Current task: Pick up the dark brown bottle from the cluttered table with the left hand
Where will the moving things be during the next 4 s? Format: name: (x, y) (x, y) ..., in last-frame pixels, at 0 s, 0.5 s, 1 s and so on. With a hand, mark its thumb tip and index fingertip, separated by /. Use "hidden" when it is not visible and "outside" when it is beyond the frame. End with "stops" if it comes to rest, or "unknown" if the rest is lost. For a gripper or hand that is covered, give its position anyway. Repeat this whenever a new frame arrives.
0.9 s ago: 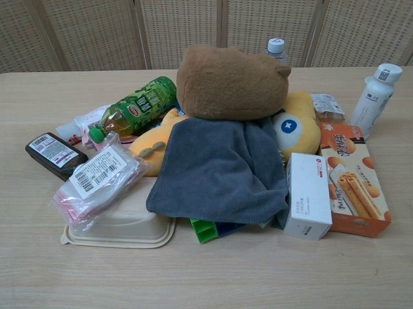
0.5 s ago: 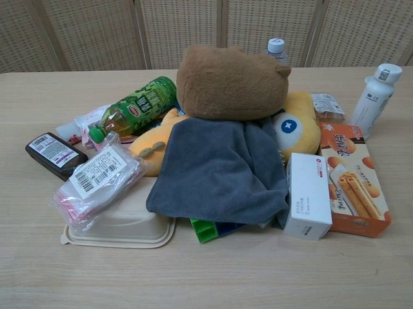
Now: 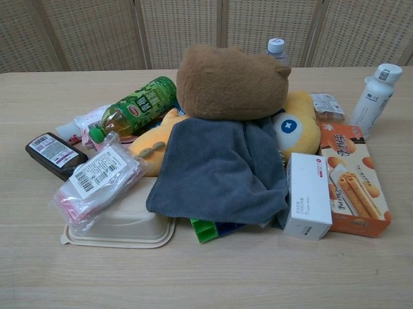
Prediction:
dark brown bottle with white cap: (60, 158) (60, 158) (60, 158) (60, 158) (48, 171) (40, 179) (38, 175) (28, 121) (27, 37)
left robot hand: outside (0, 175)/(15, 124) (19, 175)/(65, 124) (41, 182)/(86, 135) (21, 198)/(71, 151) (21, 204)/(66, 164) (31, 194)/(60, 162) (25, 138)/(41, 102) (32, 48)/(40, 26)

